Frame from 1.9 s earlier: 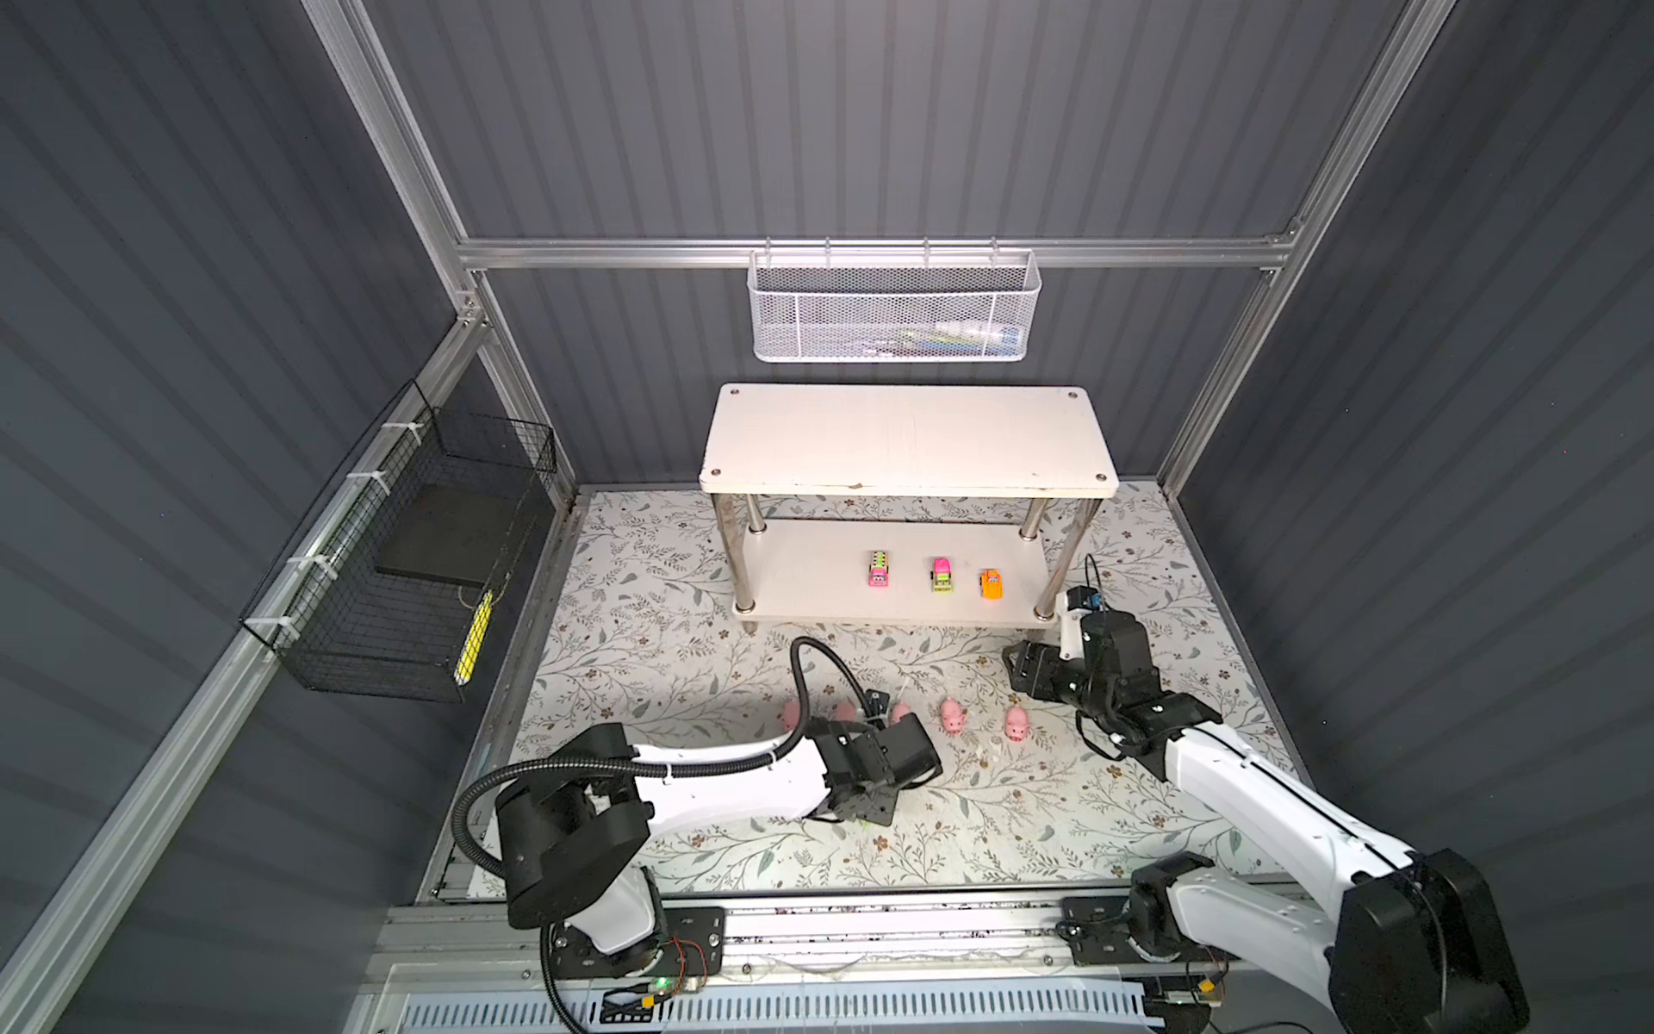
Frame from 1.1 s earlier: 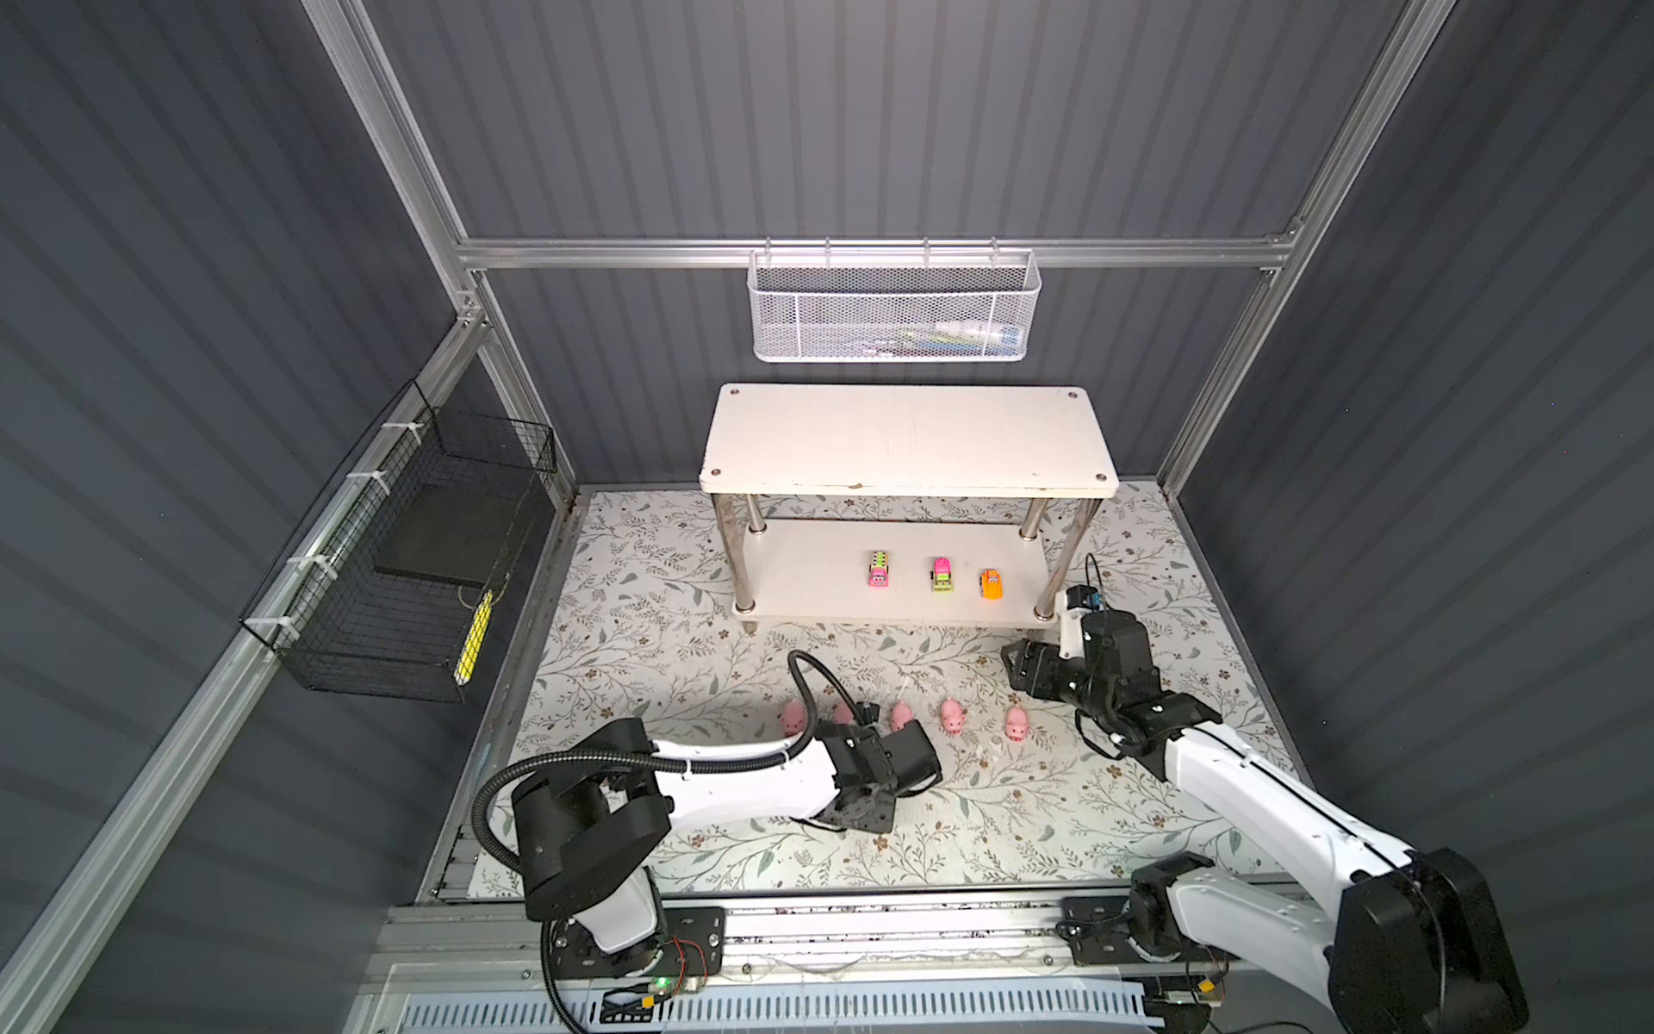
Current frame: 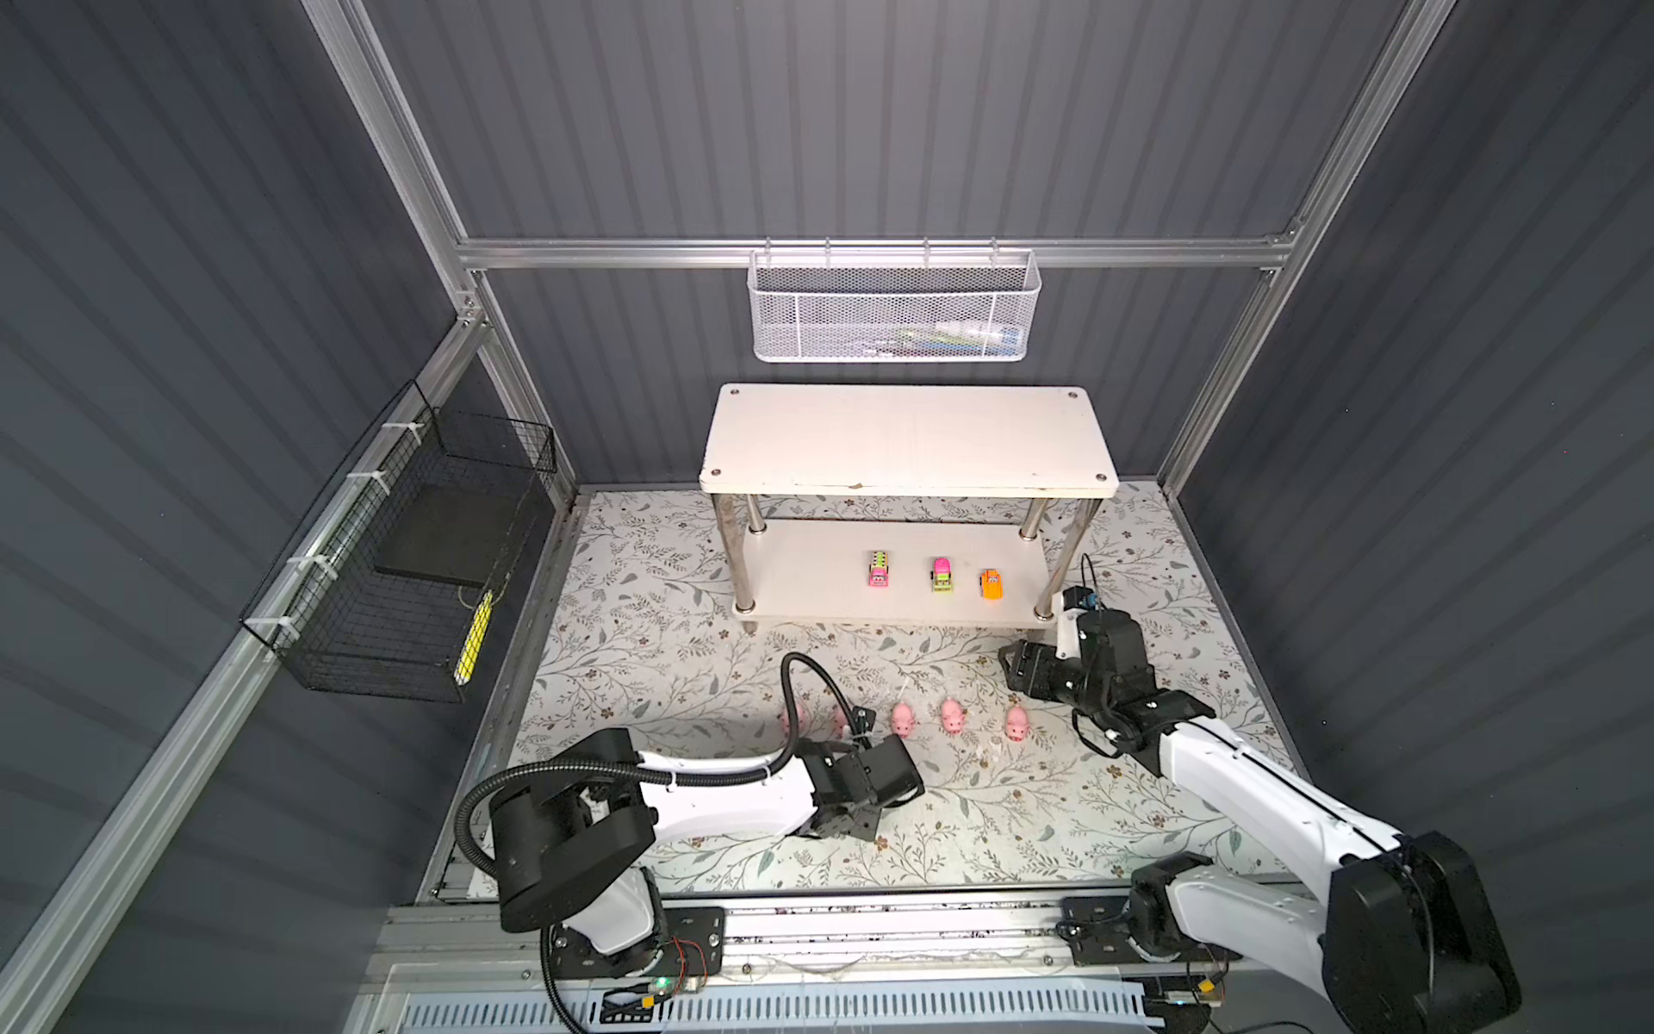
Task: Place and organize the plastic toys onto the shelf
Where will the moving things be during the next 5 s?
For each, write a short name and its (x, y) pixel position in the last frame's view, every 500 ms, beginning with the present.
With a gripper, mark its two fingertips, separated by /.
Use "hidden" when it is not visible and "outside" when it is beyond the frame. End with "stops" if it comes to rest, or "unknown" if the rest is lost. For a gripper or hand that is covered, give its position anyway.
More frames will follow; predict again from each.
robot's left gripper: (834, 798)/(860, 807) (837, 794)/(857, 801) (842, 751)/(861, 757) (806, 653)/(826, 655) (809, 584)/(827, 587) (810, 571)/(829, 573) (810, 560)/(829, 562) (807, 563)/(825, 565) (803, 565)/(828, 566) (800, 557)/(835, 558) (793, 556)/(831, 557)

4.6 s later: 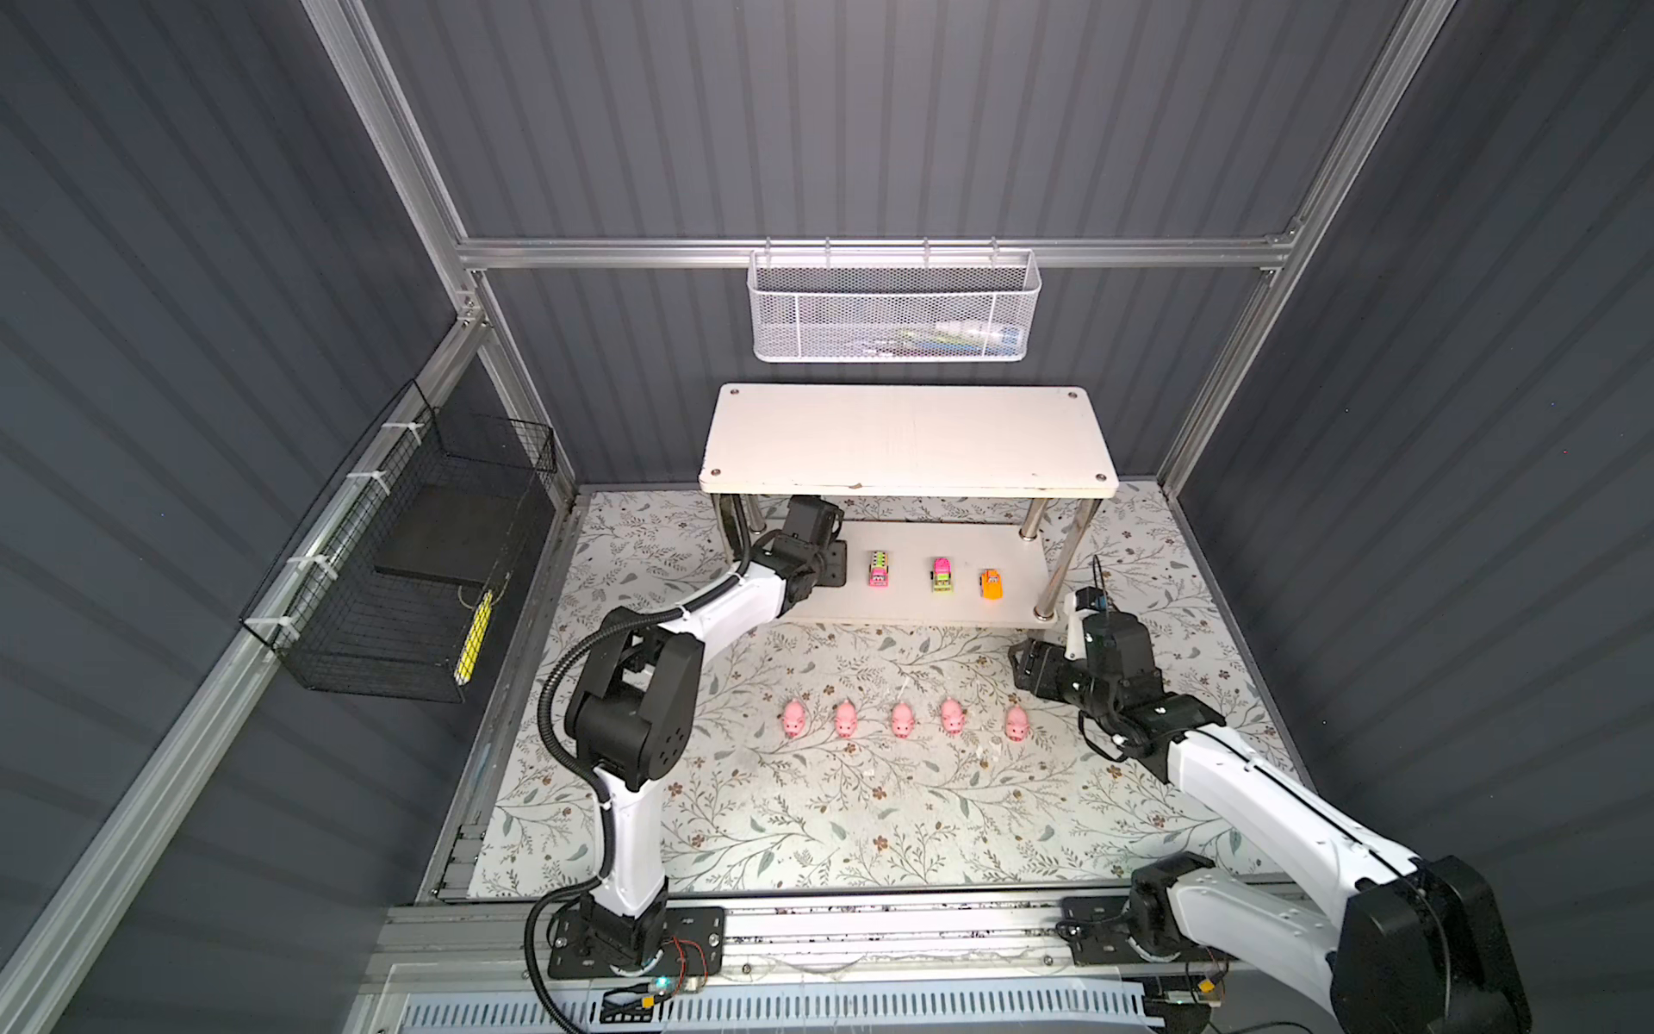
robot's left gripper: (799, 554)/(835, 555) (792, 560)/(831, 561) (801, 580)/(840, 581) (807, 572)/(849, 574) (805, 575)/(847, 577) (804, 572)/(846, 574) (802, 573)/(844, 575) (799, 574)/(842, 576) (797, 568)/(840, 570) (789, 590)/(834, 591) (792, 611)/(837, 612)
robot's right gripper: (1011, 652)/(1055, 662) (1011, 655)/(1056, 666) (1008, 682)/(1052, 695) (990, 705)/(1035, 716) (990, 716)/(1031, 725) (999, 718)/(1030, 725) (1000, 720)/(1025, 725) (1007, 723)/(1024, 726) (1024, 664)/(1043, 666) (1057, 604)/(1079, 604) (1070, 507)/(1094, 507)

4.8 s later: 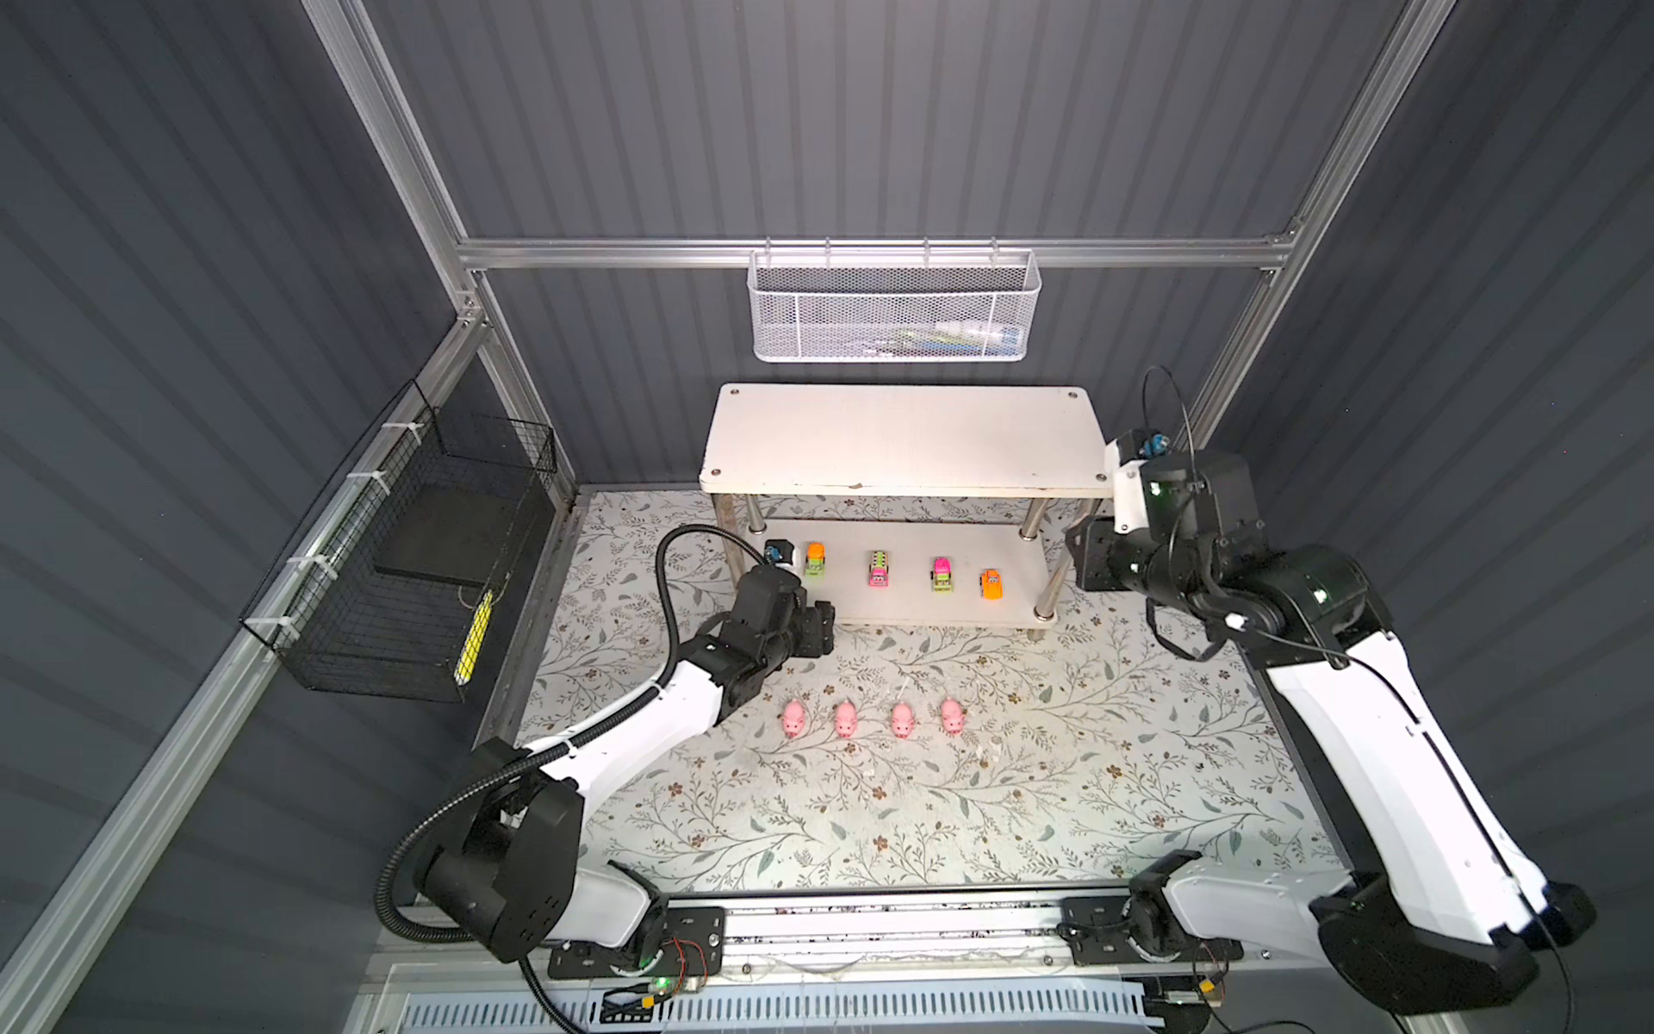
robot's right gripper: (1067, 537)/(1091, 538) (1069, 448)/(1093, 448) (1041, 431)/(1065, 431) (1040, 432)/(1065, 432) (1033, 440)/(1061, 439) (1028, 434)/(1069, 433) (1072, 443)/(1126, 445) (1054, 574)/(1107, 572) (967, 685)/(1015, 682) (929, 705)/(977, 702) (923, 710)/(969, 707)

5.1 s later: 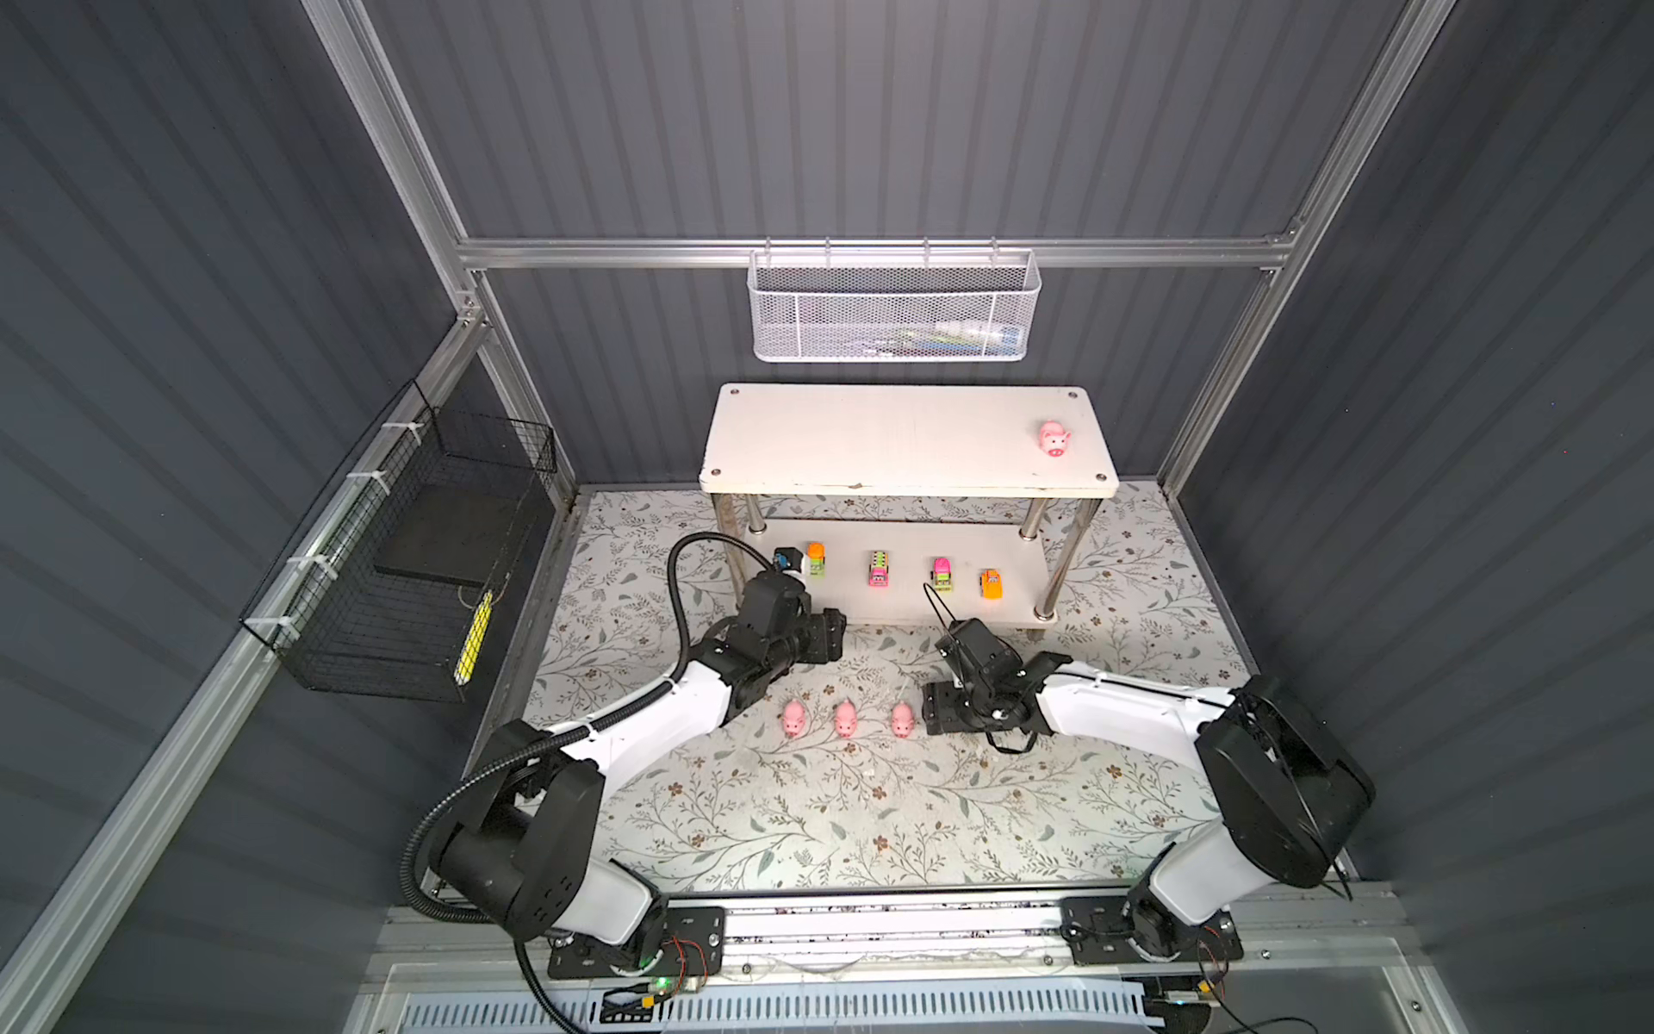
robot's right gripper: (924, 714)/(970, 711) (931, 720)/(968, 718) (933, 718)/(961, 716) (941, 718)/(960, 716) (958, 687)/(980, 686) (987, 620)/(1011, 618) (1002, 523)/(1029, 519) (995, 459)/(1022, 455) (992, 447)/(1018, 444) (980, 444)/(1006, 442) (977, 444)/(1004, 442)

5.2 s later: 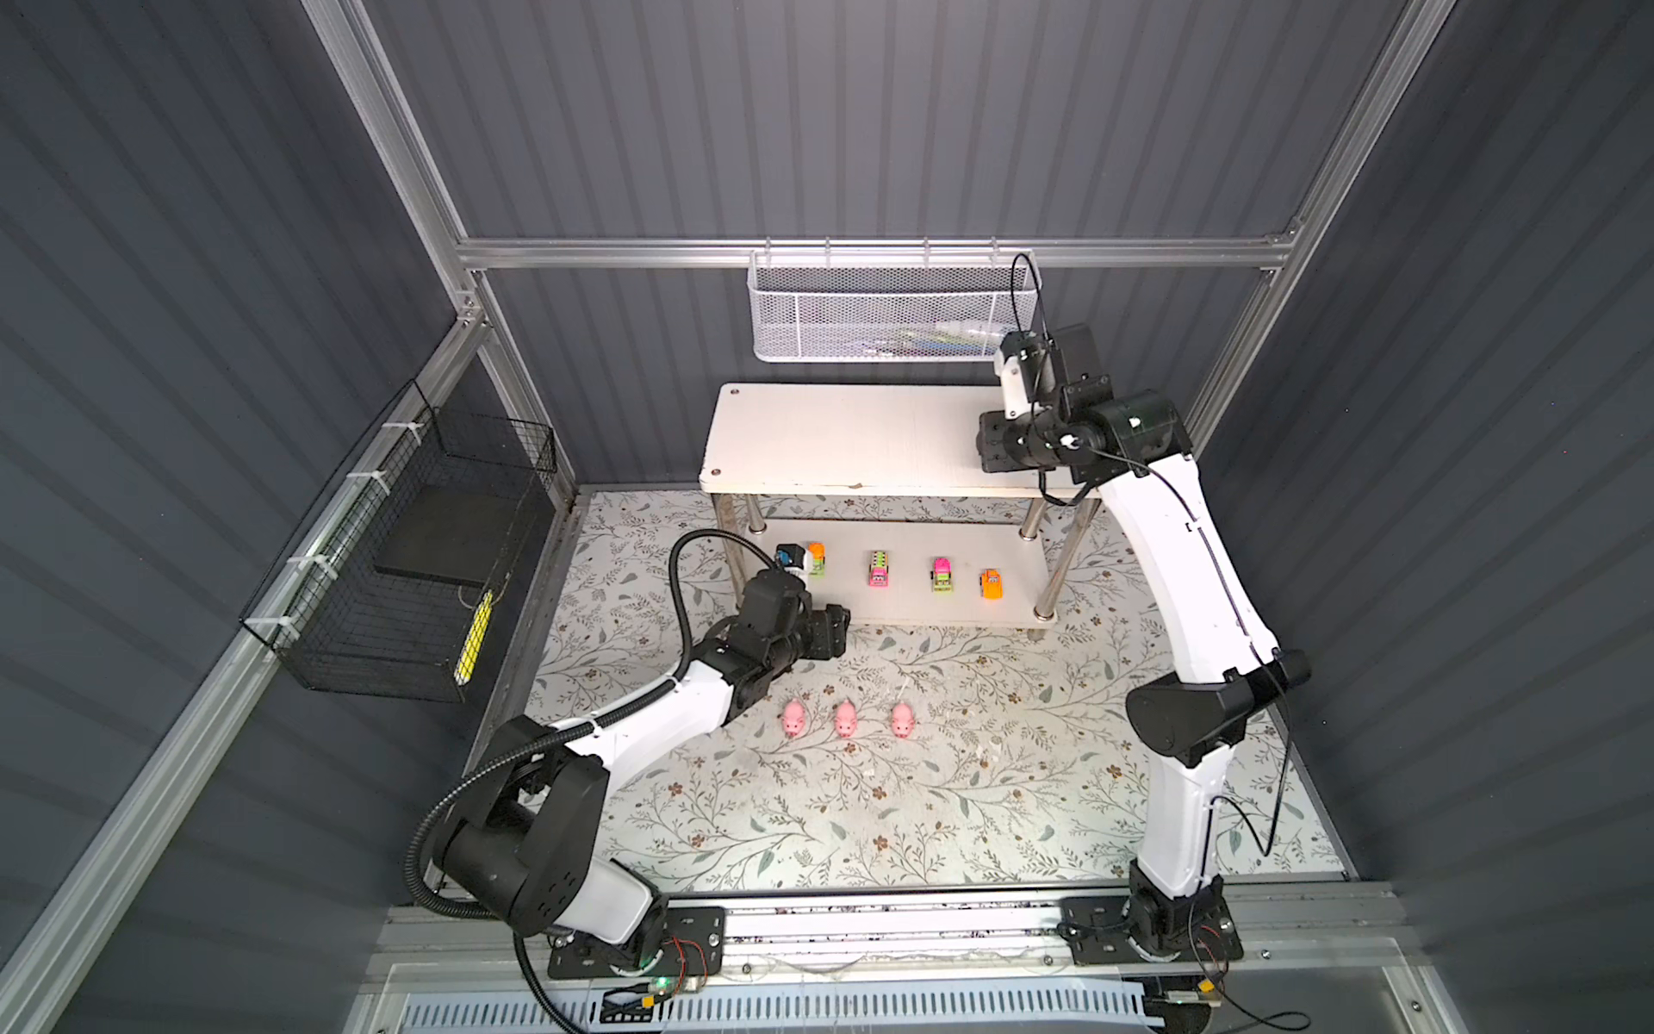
robot's right gripper: (975, 444)/(1004, 441) (967, 434)/(1012, 430) (1003, 419)/(1058, 415) (1024, 539)/(1080, 525) (962, 654)/(1010, 640) (902, 707)/(950, 696) (884, 720)/(927, 712) (882, 732)/(923, 724) (875, 729)/(914, 720) stops

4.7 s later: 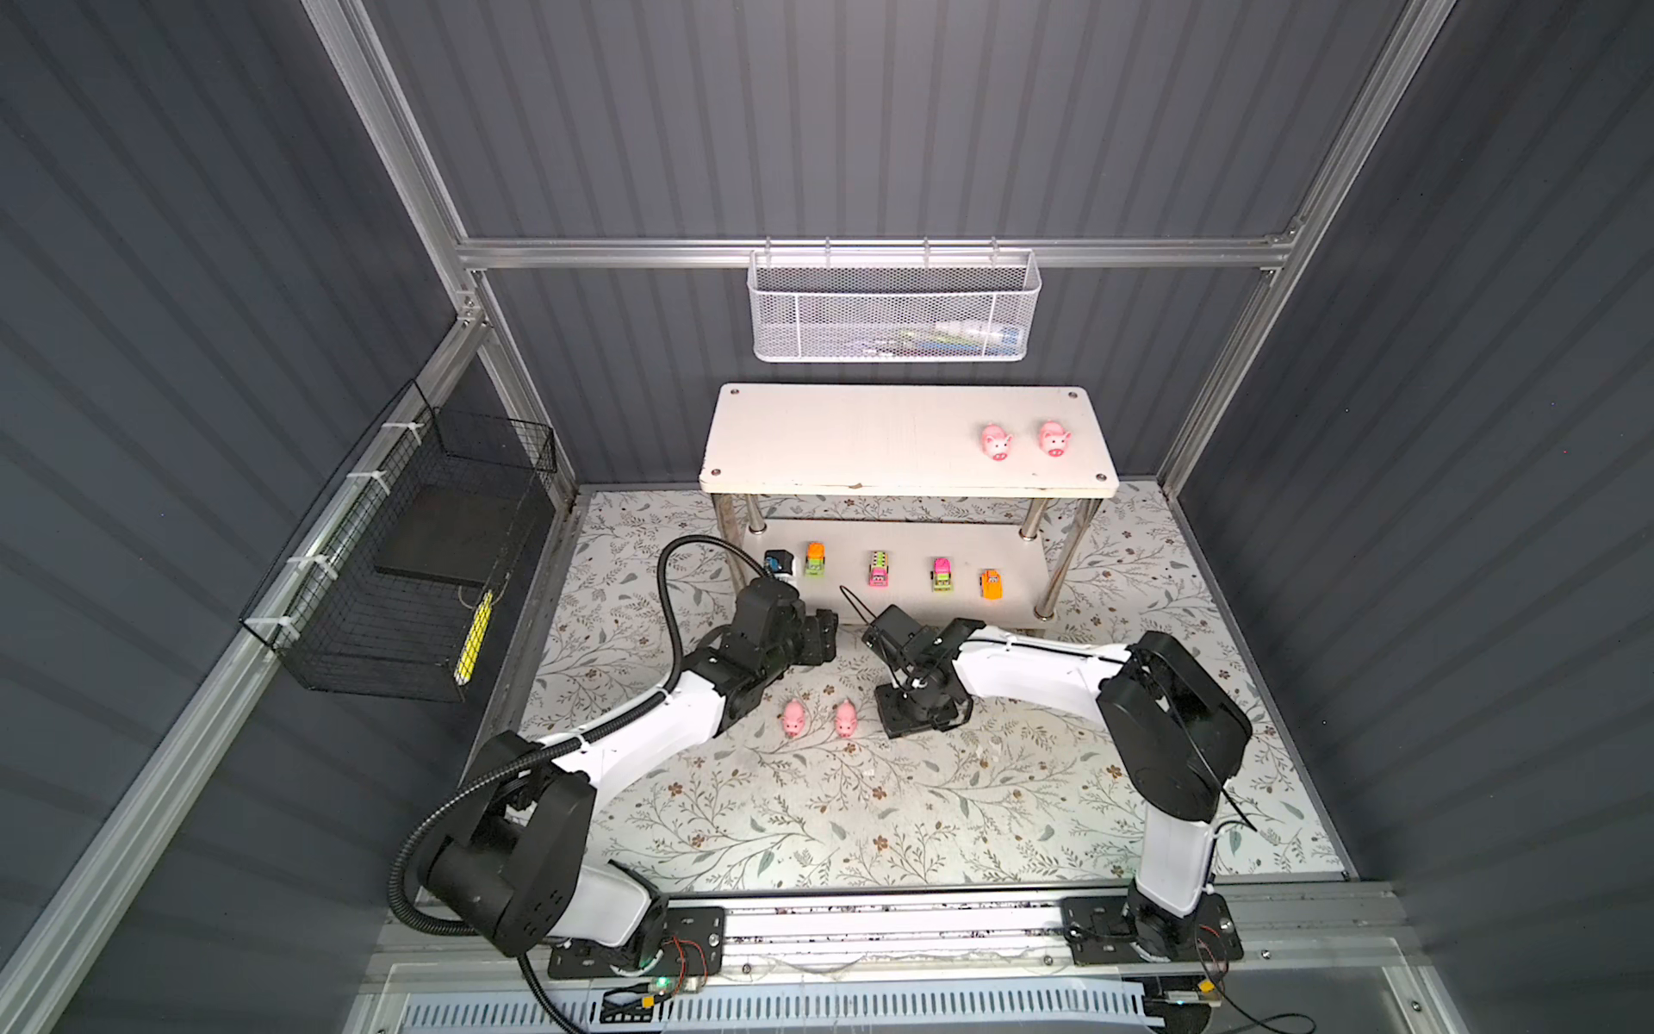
robot's right gripper: (885, 729)/(911, 723) (889, 727)/(910, 723) (915, 687)/(937, 682) (944, 606)/(968, 601) (938, 485)/(964, 479) (938, 458)/(962, 453) (914, 447)/(937, 443) stops

